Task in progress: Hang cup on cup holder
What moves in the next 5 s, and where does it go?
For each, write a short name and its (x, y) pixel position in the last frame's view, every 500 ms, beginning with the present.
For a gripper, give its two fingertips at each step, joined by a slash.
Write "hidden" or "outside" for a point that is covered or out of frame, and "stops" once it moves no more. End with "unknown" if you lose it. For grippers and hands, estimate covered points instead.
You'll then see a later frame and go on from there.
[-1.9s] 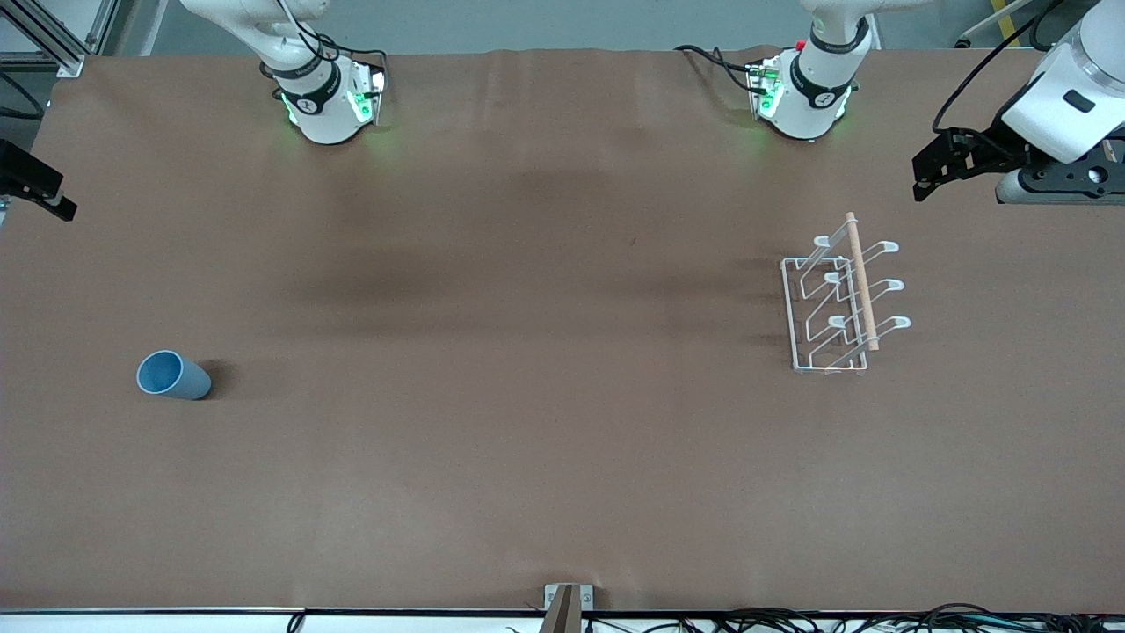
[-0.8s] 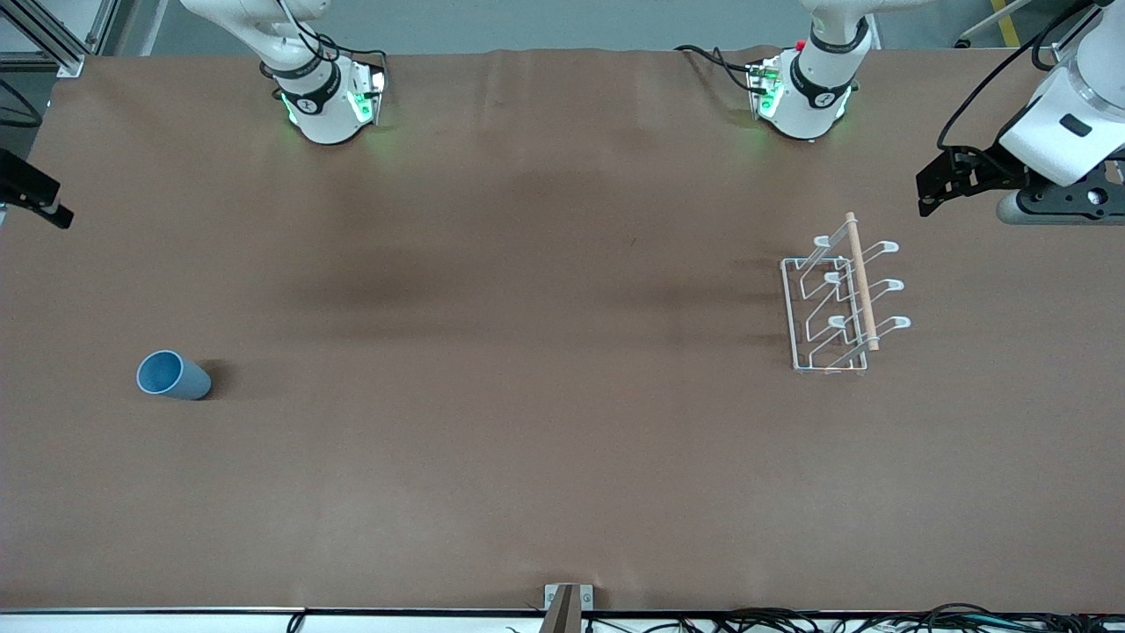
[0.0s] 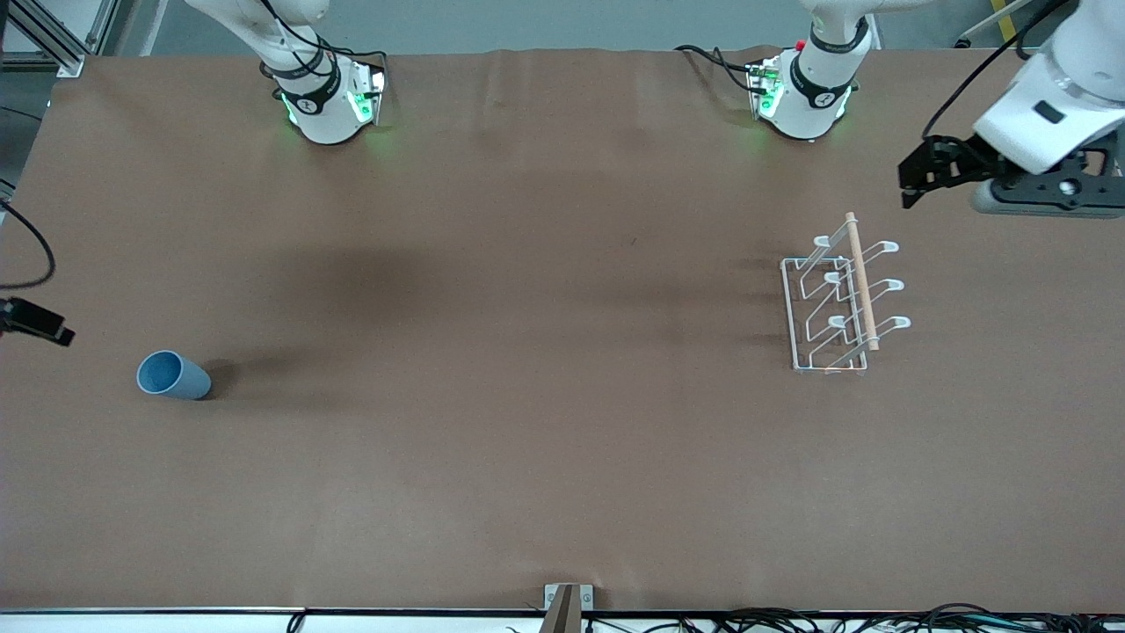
blue cup: (174, 375) (174, 375) (174, 375) (174, 375) (174, 375) (177, 373) (173, 374) (210, 373) (321, 322) (389, 260) (419, 233)
robot's left gripper: (904, 203)/(982, 208) (851, 222)/(924, 232) (807, 246)/(875, 261) (769, 246)/(837, 261) (776, 243)/(845, 258) (772, 241)/(841, 257) (765, 248)/(833, 264) (743, 262)/(808, 277) (704, 267)/(765, 288) (636, 215)/(692, 256) (564, 173)/(613, 223)
robot's right gripper: (5, 332)/(68, 341) (66, 349)/(119, 358) (80, 357)/(130, 365) (100, 366)/(147, 374) (125, 368)/(163, 373) (155, 369)/(159, 370) (149, 372)/(151, 373) (180, 374)/(182, 375) (315, 324)/(317, 323) (378, 264)/(379, 263) (407, 242)/(408, 241)

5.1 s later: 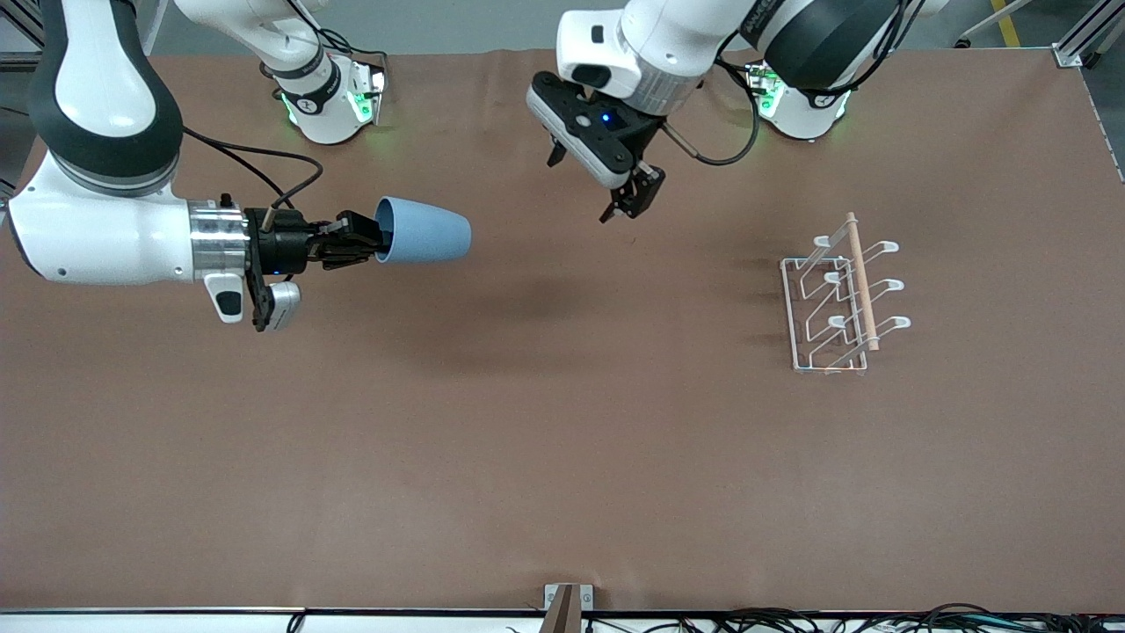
blue cup: (422, 230) (422, 225) (425, 219) (427, 206) (424, 203) (424, 202) (423, 203) (445, 214) (513, 245) (616, 287) (744, 324)
robot's left gripper: (554, 166)/(603, 218) (500, 151)/(540, 208) (452, 163)/(485, 220) (441, 172)/(473, 230) (433, 178)/(462, 236) (427, 180)/(454, 236) (425, 190)/(445, 234) (430, 193)/(448, 236) (508, 226)/(530, 269) (628, 261)/(652, 301) (765, 295)/(789, 336)
robot's right gripper: (407, 242)/(408, 241) (408, 236)/(409, 235) (411, 234)/(412, 232) (414, 219)/(415, 217) (412, 216)/(413, 214) (413, 214)/(413, 213) (412, 217)/(412, 215) (415, 219)/(416, 217) (388, 229)/(395, 210) (267, 269)/(290, 243) (126, 281)/(169, 261)

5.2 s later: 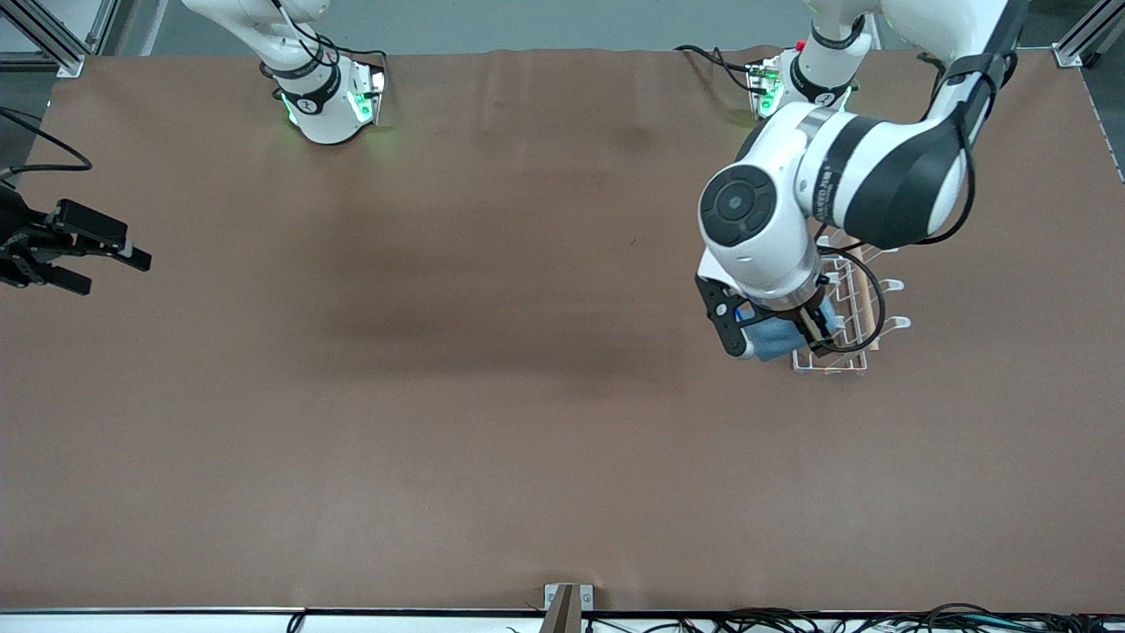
blue cup: (780, 332) (863, 325) (871, 313) (874, 308) (864, 315) (835, 326) (818, 332) stops
robot's left gripper: (799, 299)/(822, 340) (869, 309)/(883, 350) (881, 290)/(893, 331) (885, 292)/(894, 333) (877, 296)/(886, 335) (860, 294)/(871, 343) (816, 278)/(845, 320) (780, 276)/(839, 300) (801, 280)/(875, 291) (827, 263)/(909, 270) (903, 227)/(985, 226)
robot's right gripper: (94, 286)/(149, 264) (88, 280)/(164, 275) (11, 225)/(87, 236) (2, 215)/(82, 219) (12, 213)/(92, 215) (16, 213)/(95, 214) stops

